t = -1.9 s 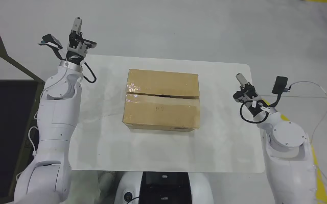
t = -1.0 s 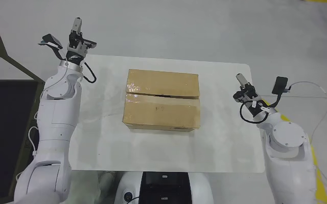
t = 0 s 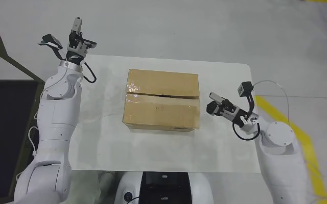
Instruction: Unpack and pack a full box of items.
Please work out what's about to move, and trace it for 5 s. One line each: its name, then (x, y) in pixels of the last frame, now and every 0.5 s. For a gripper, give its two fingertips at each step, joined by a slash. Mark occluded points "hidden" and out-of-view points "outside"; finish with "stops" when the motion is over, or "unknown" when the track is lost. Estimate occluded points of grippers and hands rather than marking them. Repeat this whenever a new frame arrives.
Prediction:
brown cardboard box: (162, 100) (162, 100) (162, 101) (162, 104) (162, 106) (161, 110) stops
robot's right gripper: (211, 93)/(208, 105) (202, 97)/(201, 107) (205, 98)/(200, 109) (212, 104)/(201, 114) (214, 126)/(201, 126) (204, 146)/(196, 143) (189, 153)/(189, 151) (184, 146)/(187, 147) (194, 146)/(190, 146) (218, 107)/(205, 114) (242, 78)/(226, 91)

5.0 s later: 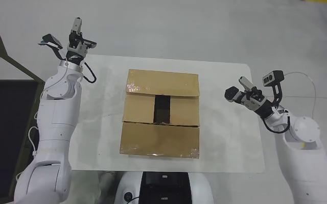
robot's left gripper: (91, 37)/(78, 18) (91, 37)/(78, 18) (96, 42)/(82, 23) (112, 66)/(93, 53) (114, 74)/(95, 65) (125, 89)/(110, 78) (136, 104)/(126, 94) (134, 101)/(125, 87) (135, 87)/(118, 71) (137, 73)/(114, 55) (137, 56)/(111, 35)

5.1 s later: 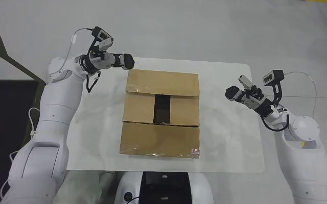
brown cardboard box: (161, 112) (161, 112) (161, 112) (161, 112) (161, 112) (162, 106) stops
robot's left gripper: (136, 60)/(110, 39) (139, 94)/(122, 78) (136, 107)/(125, 93) (133, 94)/(121, 78) (136, 81)/(116, 58) (140, 64)/(119, 39) (143, 52)/(127, 24) (146, 54)/(140, 30) (146, 58)/(144, 34) (143, 55)/(144, 33) (142, 53)/(144, 32)

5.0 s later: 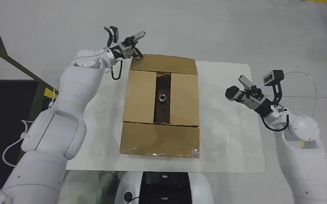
robot's left gripper: (142, 53)/(144, 32) (134, 42)/(125, 21) (118, 55)/(106, 39) (96, 59)/(78, 43) (87, 57)/(71, 40) stops
robot's right gripper: (242, 76)/(227, 90) (242, 76)/(227, 90) (242, 76)/(227, 90) (242, 76)/(227, 90) (242, 76)/(227, 90) (242, 76)/(227, 90) (199, 86)/(197, 99) (166, 95)/(174, 107) (165, 96)/(172, 108) (165, 96)/(172, 108) (150, 98)/(162, 109)

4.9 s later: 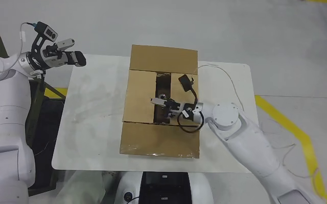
brown cardboard box: (161, 102) (161, 102) (161, 102) (161, 102) (159, 102) (155, 101) (153, 101) (154, 101) (156, 101) (153, 101) (153, 101)
robot's left gripper: (87, 57)/(71, 40) (87, 57)/(71, 40) (87, 57)/(71, 40) (87, 57)/(71, 40) (89, 48)/(65, 30) (109, 60)/(91, 41) (110, 62)/(101, 42) (111, 71)/(109, 53) (117, 76)/(118, 58) (115, 67)/(110, 48) (123, 68)/(122, 51)
robot's right gripper: (152, 99)/(163, 110) (141, 103)/(154, 114) (137, 102)/(146, 112) (119, 107)/(132, 108) (106, 109)/(122, 107) (95, 113)/(114, 110) (102, 110)/(118, 108) (135, 103)/(143, 104) (154, 105)/(159, 106) (159, 108)/(163, 109) (169, 118)/(171, 118)

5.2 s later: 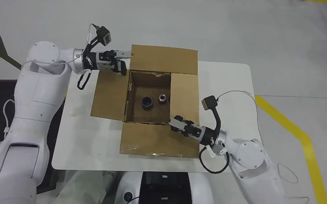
brown cardboard box: (153, 101) (153, 101) (153, 101) (153, 101) (153, 101) (153, 101) (153, 101) (153, 101) (153, 101) (158, 101) (161, 101)
robot's left gripper: (130, 69)/(131, 54) (133, 69)/(136, 53) (136, 69)/(143, 55) (155, 81)/(174, 74) (166, 87)/(189, 83) (170, 86)/(191, 84) (176, 84)/(194, 77) (182, 83)/(195, 72) (179, 80)/(189, 66) (157, 66)/(164, 53) (138, 62)/(139, 49)
robot's right gripper: (170, 121)/(172, 121) (170, 122)/(172, 123) (171, 122)/(172, 124) (174, 136)/(174, 135) (173, 141)/(173, 140) (173, 142)/(173, 141) (171, 142)/(171, 141) (174, 124)/(172, 129) (188, 123)/(181, 122) (208, 121)/(199, 118) (224, 109)/(216, 112)

